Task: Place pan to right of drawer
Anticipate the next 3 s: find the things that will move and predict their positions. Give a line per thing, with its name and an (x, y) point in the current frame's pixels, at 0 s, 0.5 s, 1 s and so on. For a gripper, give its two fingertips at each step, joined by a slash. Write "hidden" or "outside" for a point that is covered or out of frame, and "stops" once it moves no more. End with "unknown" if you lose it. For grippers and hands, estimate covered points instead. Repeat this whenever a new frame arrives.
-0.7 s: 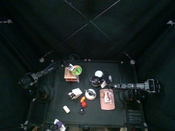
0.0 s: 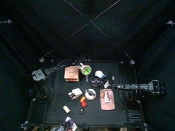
pan with green vegetables: (86, 71) (86, 72) (86, 73) (86, 74) stops
left gripper: (84, 68)/(83, 69) (84, 69)/(83, 70) (85, 70)/(84, 71) stops

